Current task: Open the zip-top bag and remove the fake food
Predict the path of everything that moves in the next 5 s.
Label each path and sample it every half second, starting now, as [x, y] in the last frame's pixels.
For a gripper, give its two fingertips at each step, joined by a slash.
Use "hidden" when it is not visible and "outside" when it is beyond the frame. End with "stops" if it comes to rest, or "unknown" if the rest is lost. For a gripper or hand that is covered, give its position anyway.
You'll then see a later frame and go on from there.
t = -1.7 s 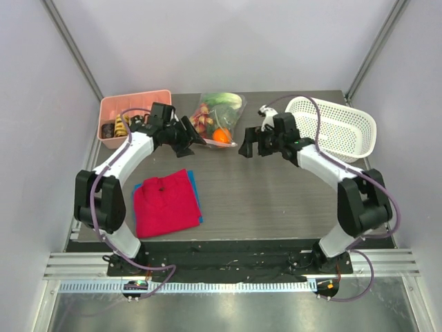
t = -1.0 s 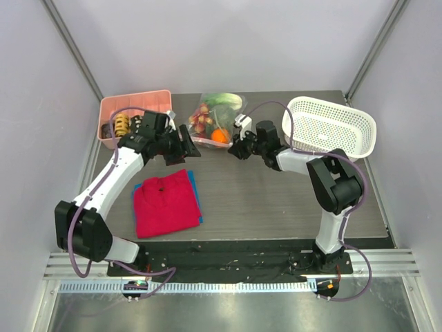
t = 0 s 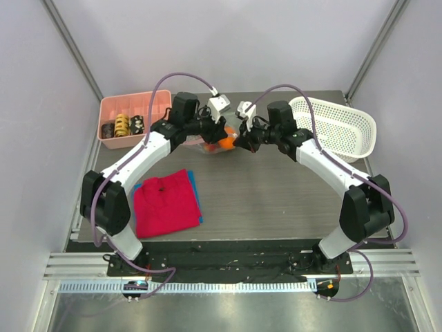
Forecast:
clear zip-top bag: [215, 130] [214, 131] [214, 132] [214, 133] [220, 131] [224, 129] [225, 127] [225, 127] [226, 127] [230, 131] [233, 135]
fake orange: [227, 140] [227, 138] [228, 138] [229, 138] [232, 133] [235, 127] [236, 122] [238, 121] [239, 122] [243, 130] [250, 139]
bunch of red fake lychees: [209, 140] [209, 141] [209, 141] [210, 141] [215, 138] [216, 135] [219, 133] [221, 134] [221, 136] [224, 139] [227, 141]
green fake melon with stem: [227, 122] [227, 122] [228, 123] [229, 123] [230, 121] [228, 120] [228, 119] [229, 119] [230, 121] [234, 125] [236, 128]
green and white fake cabbage: hidden hidden hidden [231, 118] [233, 114] [232, 111] [229, 109] [229, 109] hidden [221, 125] [221, 126]
robot's left gripper: [225, 131]/[228, 136] [233, 134]/[235, 140] [237, 132]/[238, 135] [238, 132]/[238, 133] [224, 140]/[224, 141] [195, 153]/[196, 153] [201, 129]/[208, 133] [220, 132]/[225, 135] [227, 128]/[227, 128] [231, 124]/[231, 124] [242, 125]/[242, 125]
robot's right gripper: [233, 143]/[233, 143] [231, 140]/[231, 139] [234, 138]/[234, 138] [234, 138]/[234, 138] [241, 129]/[241, 129] [247, 118]/[247, 118] [248, 114]/[248, 114] [248, 113]/[248, 113] [248, 114]/[248, 114] [254, 118]/[275, 123] [244, 131]/[257, 130]

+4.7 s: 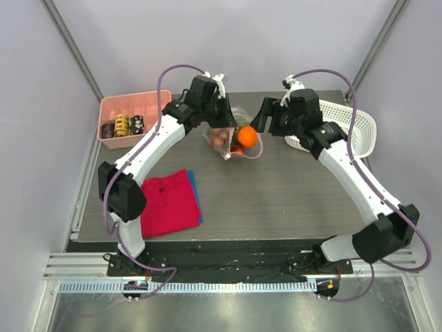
clear zip-top bag: [233, 134] [233, 136] [231, 136] [230, 135] [227, 136] [225, 140] [222, 145] [219, 148] [223, 150] [226, 155] [227, 155]
fake orange: [247, 136] [250, 140] [247, 140] [245, 142] [245, 143] [247, 143] [246, 141] [245, 140] [248, 145] [252, 156] [254, 159]
bunch of red fake lychees: [225, 141] [227, 141] [228, 142] [227, 142] [225, 144] [225, 147] [224, 152] [221, 154] [221, 156] [224, 161] [227, 163]
green fake melon with stem: [237, 127] [236, 128] hidden hidden hidden hidden hidden [220, 142] [220, 143] [224, 147] [227, 147]
green and white fake cabbage: [221, 125] [220, 126] [220, 126] [216, 127] [213, 129] [213, 134] [208, 139] [201, 145] [200, 145] [202, 146] [206, 144]
robot's left gripper: [237, 125]/[237, 125] [243, 126]/[243, 126] [245, 129]/[245, 129] [242, 131]/[242, 131] [244, 133]/[244, 133] [245, 131]/[245, 131] [242, 137]/[242, 137] [242, 139]/[242, 139] [243, 141]/[243, 141] [246, 138]/[246, 138] [246, 153]/[254, 154]
robot's right gripper: [252, 124]/[270, 126] [242, 145]/[257, 139] [245, 151]/[262, 137] [245, 144]/[258, 130] [255, 143]/[257, 141] [246, 154]/[261, 137] [245, 150]/[261, 133] [254, 144]/[256, 142] [248, 145]/[257, 140] [243, 144]/[258, 152] [259, 153]/[273, 165]

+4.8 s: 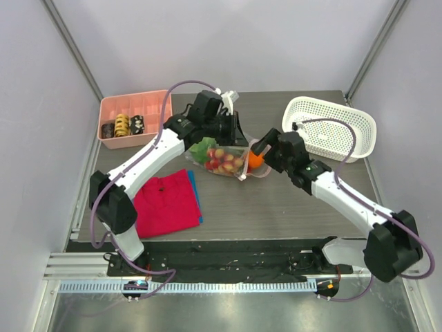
clear zip-top bag: [227, 157] [228, 151] [228, 151] [230, 152] [233, 154] [233, 157] [234, 160] [234, 162] [233, 162] [240, 159] [243, 156]
fake orange: [254, 159] hidden hidden hidden [260, 164] [262, 164] [263, 164] [263, 162] [263, 161] [264, 155] [260, 149]
bunch of red fake lychees: [226, 162] [229, 165] [228, 162] [233, 165] [237, 167] [237, 168] [237, 169] [236, 169] [235, 169] [241, 169] [243, 167]
green fake melon with stem: [225, 148] [230, 144] [231, 144] hidden hidden hidden hidden hidden hidden [247, 156] [245, 155]
green and white fake cabbage: [204, 147] [208, 138] [207, 141] [208, 140] [210, 140] [212, 145] [215, 153] [216, 158] [216, 160] [222, 158] [224, 156]
robot's left gripper: [247, 145]/[248, 145] [255, 163]/[270, 172] [254, 155]/[267, 166] [256, 156]/[257, 156] [255, 154]/[255, 154] [256, 159]/[256, 159] [257, 156]/[257, 156] [257, 156]/[257, 156] [254, 157]/[254, 157] [248, 152]/[248, 152] [249, 150]/[249, 150]
robot's right gripper: [252, 147]/[267, 158] [285, 162]/[298, 175] [301, 176]/[316, 192] [290, 180]/[306, 194] [273, 164]/[279, 171] [259, 161]/[271, 173] [261, 162]/[274, 174] [256, 157]/[271, 168] [256, 153]/[268, 160] [258, 156]/[271, 162] [253, 152]/[266, 157]

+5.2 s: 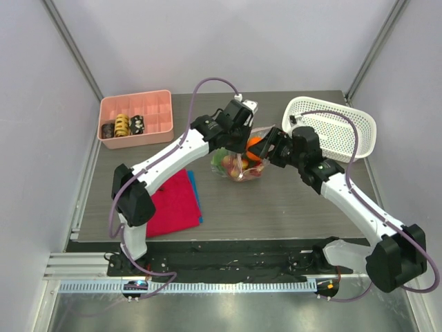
clear zip-top bag: [242, 155] [238, 159] [239, 161] [240, 163] [243, 164] [242, 162] [241, 161] [241, 162] stops
fake orange: [256, 148] [257, 161] [259, 168] [269, 156] [307, 117] [303, 126] [298, 123] [298, 124] [301, 126] [304, 128] [304, 128]
bunch of red fake lychees: [241, 166] [231, 165] [232, 167] [234, 167] stops
robot's left gripper: [245, 150]/[245, 150] [248, 154]/[248, 154] [253, 158]/[253, 158] [250, 158]/[250, 158] [249, 160]/[249, 160] [250, 156]/[250, 156] [250, 156]/[250, 156] [253, 157]/[253, 157] [256, 159]/[256, 159] stops
robot's right gripper: [250, 150]/[263, 155] [248, 156]/[264, 167] [250, 167]/[264, 179] [254, 156]/[267, 165] [299, 114]/[311, 126] [296, 117]/[311, 129] [291, 133]/[307, 145] [269, 165]/[276, 175] [256, 159]/[262, 172] [252, 156]/[261, 167] [245, 168]/[253, 173]

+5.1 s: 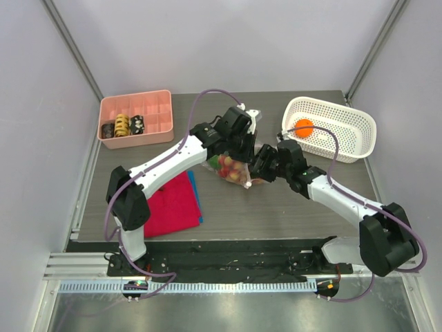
bunch of red fake lychees: [236, 169] [236, 169] [242, 170] [258, 166] [295, 145] [326, 131] [339, 138] [334, 137] [330, 137] stops
robot's left gripper: [255, 161]/[255, 161] [254, 161]/[254, 161] [246, 159]/[246, 159] [244, 158]/[244, 158] [238, 154]/[238, 154] [240, 159]/[240, 159] [243, 163]/[243, 163] [244, 161]/[244, 161] [246, 159]/[246, 159] [247, 160]/[247, 160] [249, 162]/[249, 162]
robot's right gripper: [243, 167]/[251, 172] [242, 169]/[246, 171] [249, 158]/[256, 161] [255, 145]/[263, 147] [299, 108]/[309, 113] [344, 104]/[352, 110] [333, 111]/[340, 117] [306, 129]/[326, 143] [264, 168]/[270, 171] [254, 172]/[262, 179] [254, 180]/[260, 188]

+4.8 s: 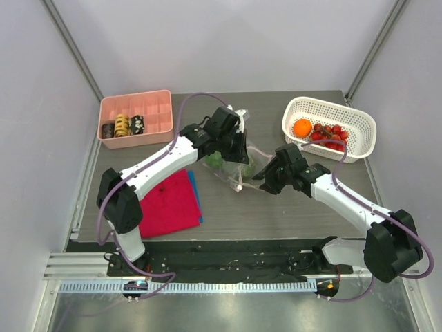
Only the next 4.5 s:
green fake melon with stem: [243, 165] [242, 166] [244, 168] [248, 173] [250, 180] [263, 169] [289, 127] [332, 120] [364, 119] [356, 126]
robot's left gripper: [248, 161]/[248, 161] [250, 163]/[250, 163] [252, 163]/[252, 163] [247, 169]/[247, 169] [241, 167]/[241, 167] [237, 165]/[237, 165] [237, 164]/[237, 164] [237, 166]/[237, 166] [236, 165]/[236, 165] [239, 161]/[239, 161]
robot's right gripper: [254, 178]/[260, 187] [254, 183]/[260, 192] [251, 187]/[253, 190] [251, 172]/[252, 173] [256, 166]/[257, 166] [266, 140]/[267, 141] [318, 102]/[319, 103] [363, 96]/[364, 97] [378, 98]/[379, 99] [366, 109]/[372, 117]

